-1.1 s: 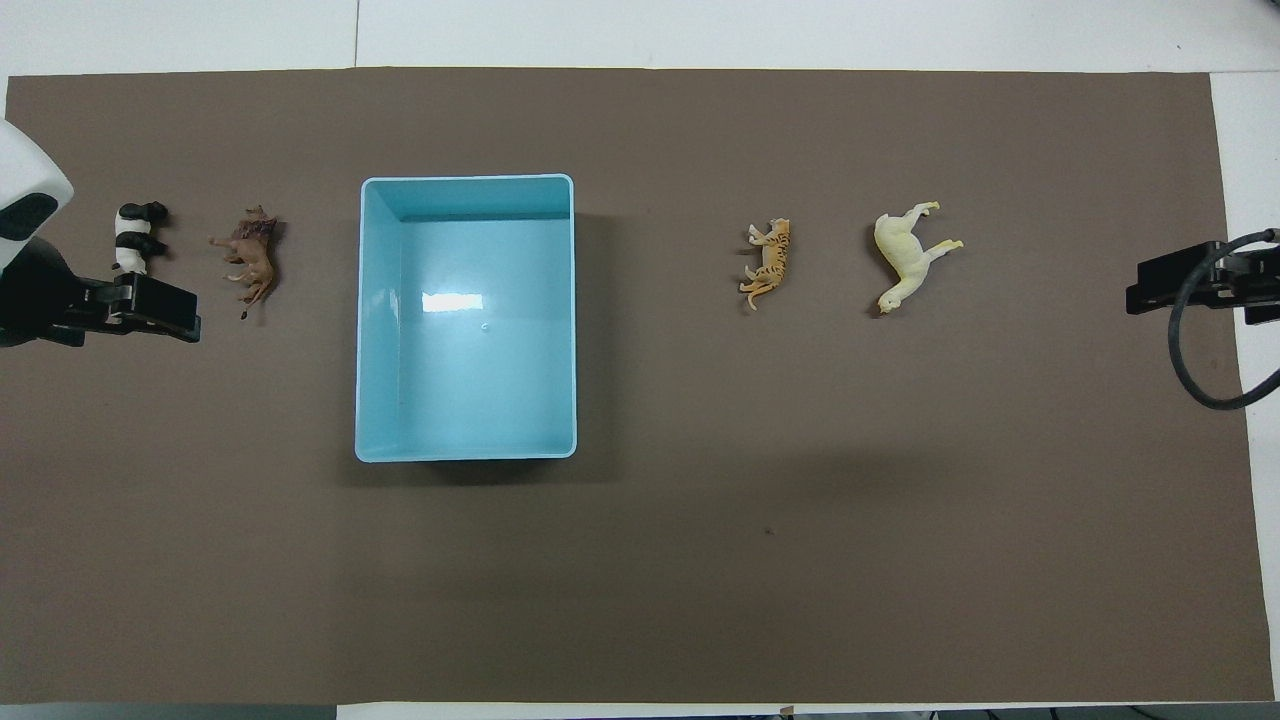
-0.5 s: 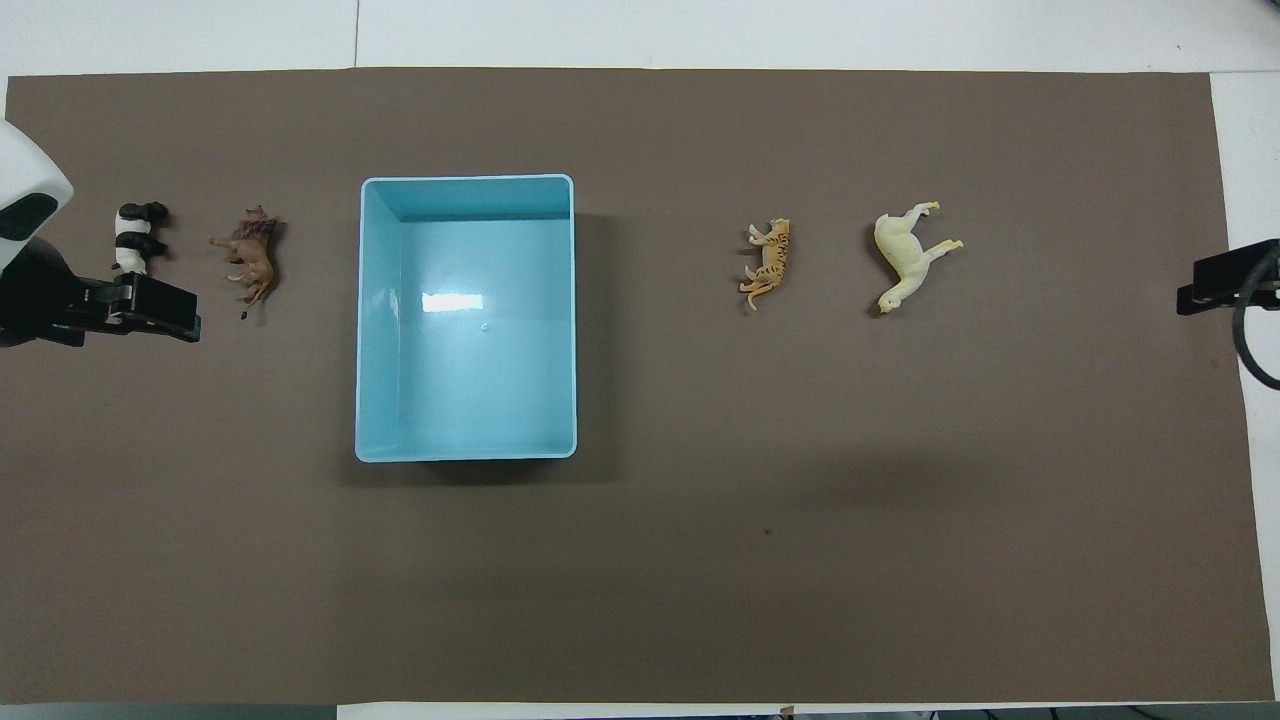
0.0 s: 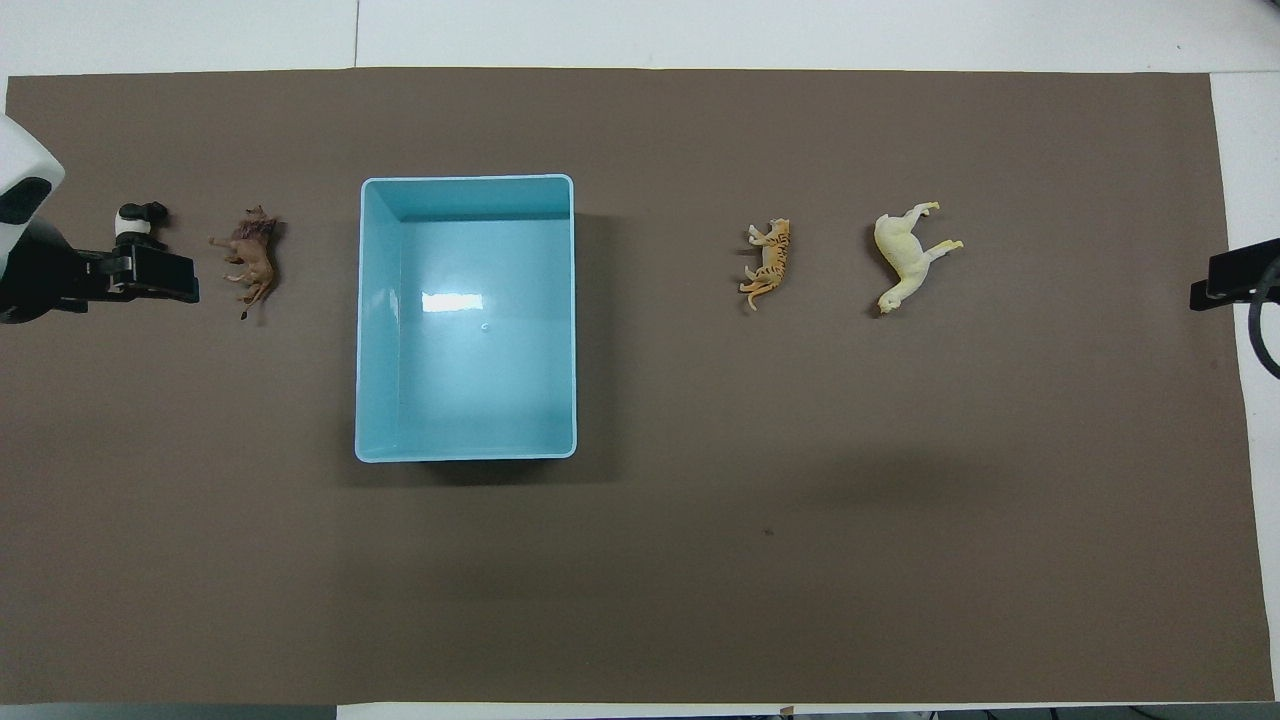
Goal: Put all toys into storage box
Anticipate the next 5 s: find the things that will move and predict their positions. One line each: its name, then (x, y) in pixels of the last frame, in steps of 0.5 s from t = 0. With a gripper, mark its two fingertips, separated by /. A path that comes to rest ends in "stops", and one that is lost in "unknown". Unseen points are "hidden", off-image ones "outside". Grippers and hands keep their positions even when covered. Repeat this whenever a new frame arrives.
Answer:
brown toy lion: (252, 258) (252, 258) (252, 258) (252, 258) (252, 257) (241, 248) (195, 212) (309, 239) (383, 291) (447, 348) (456, 356)
robot's left gripper: (186, 285)/(81, 295) (170, 218)/(79, 229) (245, 235)/(169, 242) (268, 257)/(195, 261) (274, 270)/(209, 273) (259, 264)/(234, 267) (213, 224)/(184, 231) (419, 296)/(386, 307) (339, 279)/(251, 304) (122, 200)/(30, 209) (153, 186)/(75, 192)
robot's right gripper: outside/(1200, 297) (1273, 269)/(1164, 254) (1164, 259)/(1069, 256) (1032, 229)/(953, 248) (971, 223)/(901, 248) (953, 227)/(887, 253) (940, 232)/(878, 257) (918, 241)/(890, 252) (905, 217)/(873, 227) (665, 240)/(627, 248) (502, 297)/(466, 306)

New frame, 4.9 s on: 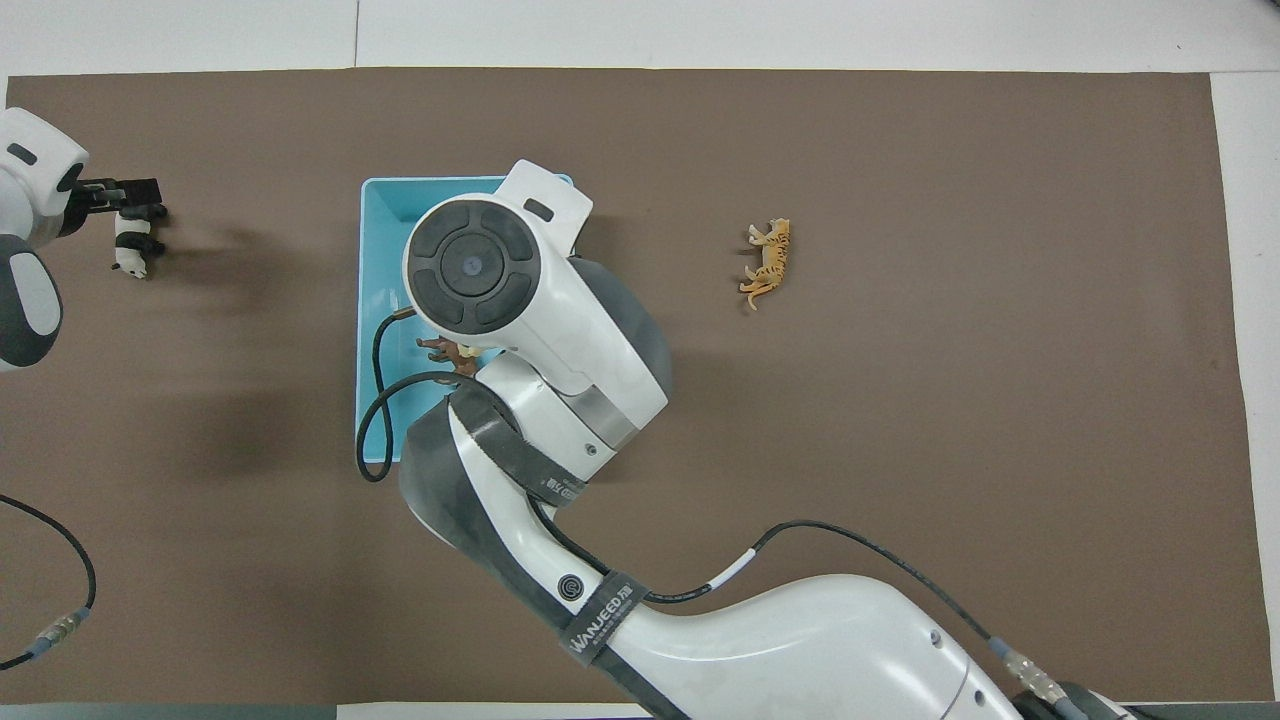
black and white toy panda: (136, 238) (136, 238) (138, 238) (163, 221) (323, 275) (464, 337) (474, 339) (476, 340) hidden hidden (472, 344)
brown toy lion: (456, 356) hidden (424, 376) stops
orange toy tiger: (768, 260) (768, 260) hidden (768, 260) hidden hidden hidden hidden hidden (482, 240) (488, 248)
robot's left gripper: (148, 184)/(68, 191) (154, 216)/(78, 218) (156, 221)/(112, 226) (146, 198)/(113, 209) (389, 299)/(357, 316) (435, 316)/(366, 354) (279, 340)/(178, 363) (200, 331)/(99, 346) (207, 333)/(105, 336) (204, 340)/(100, 339) (194, 340)/(88, 340)
robot's right gripper: (523, 287)/(487, 296) (506, 314)/(434, 317) (712, 217)/(620, 209) (836, 176)/(756, 164) (803, 212)/(733, 201) (803, 246)/(737, 234) (774, 254)/(749, 248) (705, 239)/(678, 234) (494, 282)/(465, 282) (526, 307)/(454, 296) (821, 131)/(725, 122)

